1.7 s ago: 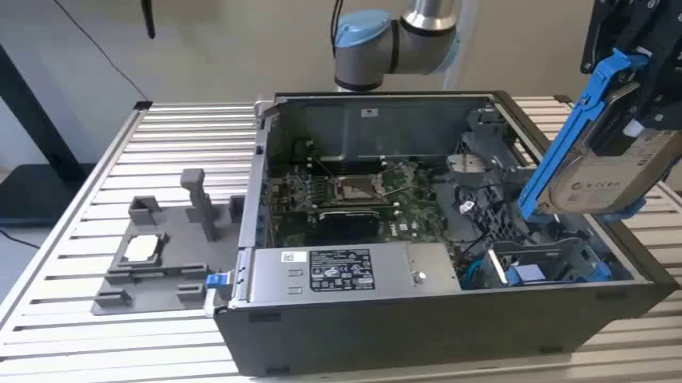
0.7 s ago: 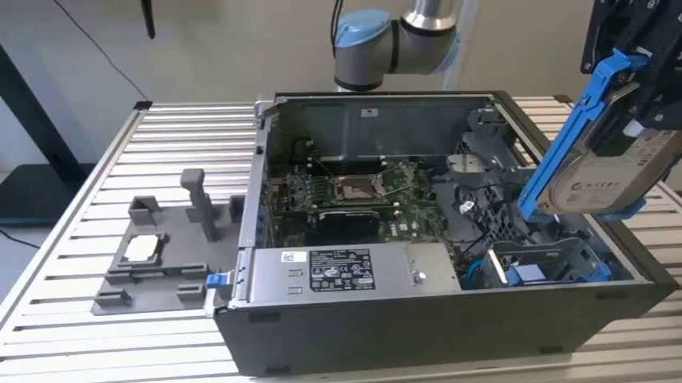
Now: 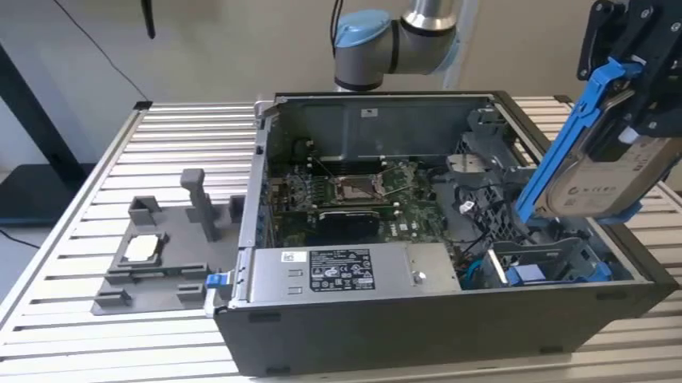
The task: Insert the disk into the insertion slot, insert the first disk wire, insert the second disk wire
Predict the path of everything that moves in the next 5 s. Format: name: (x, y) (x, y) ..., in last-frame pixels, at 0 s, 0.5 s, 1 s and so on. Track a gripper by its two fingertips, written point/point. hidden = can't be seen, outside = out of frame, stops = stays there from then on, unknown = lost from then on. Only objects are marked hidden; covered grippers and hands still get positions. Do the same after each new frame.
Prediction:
hard disk in blue caddy: (621, 149) (617, 155) (613, 160) (610, 165) (607, 169) (603, 174) (600, 179) (597, 182) (595, 186) (592, 189) (590, 193)
gripper: (585, 143)/(601, 159) (581, 149)/(597, 165) (577, 154)/(593, 171) (574, 158)/(590, 175) (571, 163)/(587, 180) (569, 166)/(585, 183) (566, 171)/(582, 188) (564, 175)/(579, 192) (562, 178)/(577, 195) (560, 182)/(575, 199) (559, 186)/(573, 203)

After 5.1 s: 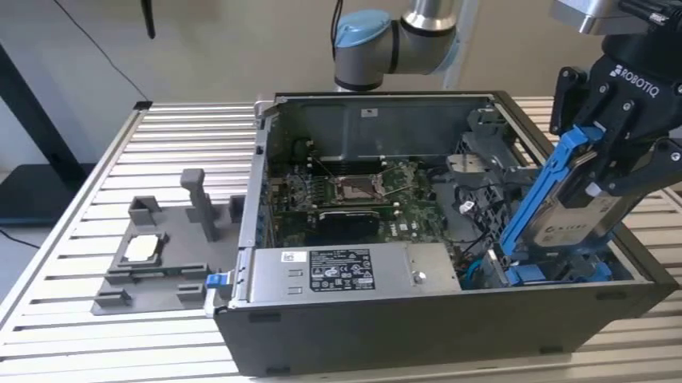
hard disk in blue caddy: (589, 194) (587, 197) (585, 200) (583, 203) (582, 206) (579, 210) (575, 215) (571, 220) (567, 226) (564, 231) (563, 233)
gripper: (558, 187)/(573, 204) (556, 191)/(570, 208) (554, 195)/(568, 212) (555, 196)/(568, 214) (552, 200)/(565, 217) (548, 203)/(561, 220) (544, 208)/(556, 225) (540, 213)/(552, 230) (536, 219)/(548, 236) (534, 223)/(545, 240) (533, 224)/(544, 241)

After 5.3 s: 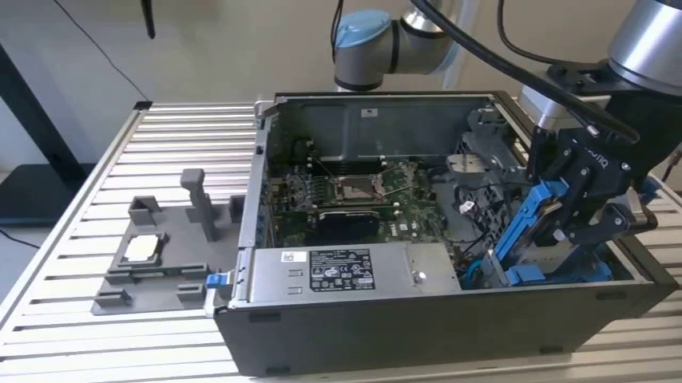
hard disk in blue caddy: (563, 233) (559, 239) (539, 268) (532, 280) stops
gripper: (533, 224)/(544, 242) (533, 224)/(544, 242) (530, 219)/(548, 246) (529, 216)/(550, 247) (534, 206)/(556, 238) (540, 197)/(562, 228) (546, 194)/(569, 225) (550, 189)/(573, 220) (550, 187)/(573, 216) (550, 184)/(573, 214) (552, 182)/(574, 210)

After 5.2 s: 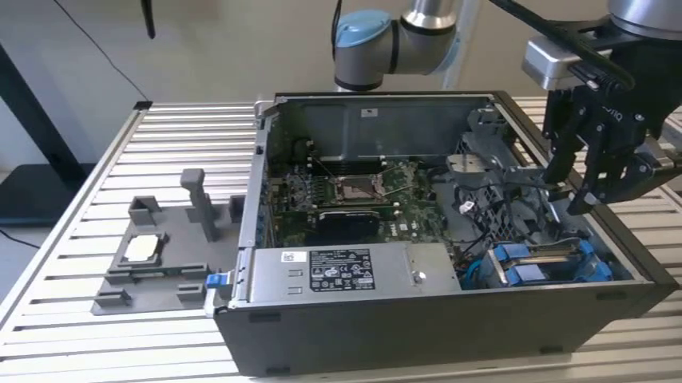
gripper: (553, 181)/(575, 210) (551, 180)/(573, 208) (550, 180)/(572, 208) (550, 180)/(572, 208) (554, 187)/(566, 203) (557, 192)/(562, 198) (557, 192)/(562, 198) (557, 192)/(562, 198) (556, 193)/(561, 199) (557, 196)/(561, 202) (559, 199)/(563, 205)

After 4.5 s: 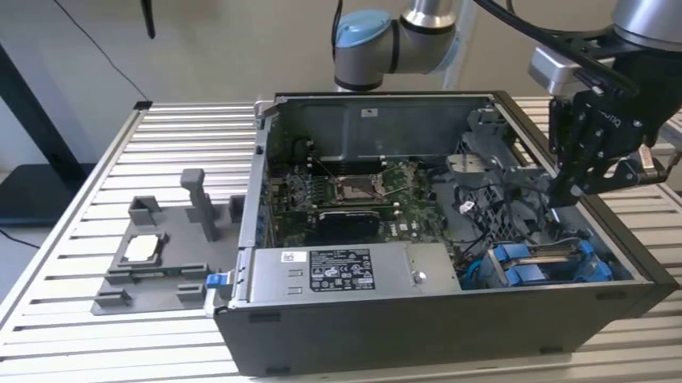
gripper: (557, 196)/(561, 202) (559, 199)/(563, 205) (560, 201)/(564, 207) (559, 201)/(564, 207) (559, 201)/(564, 207) (557, 203)/(562, 210) (554, 207)/(559, 213) (553, 211)/(558, 217) (558, 218)/(562, 224) (562, 224)/(567, 231) (563, 225)/(568, 232)

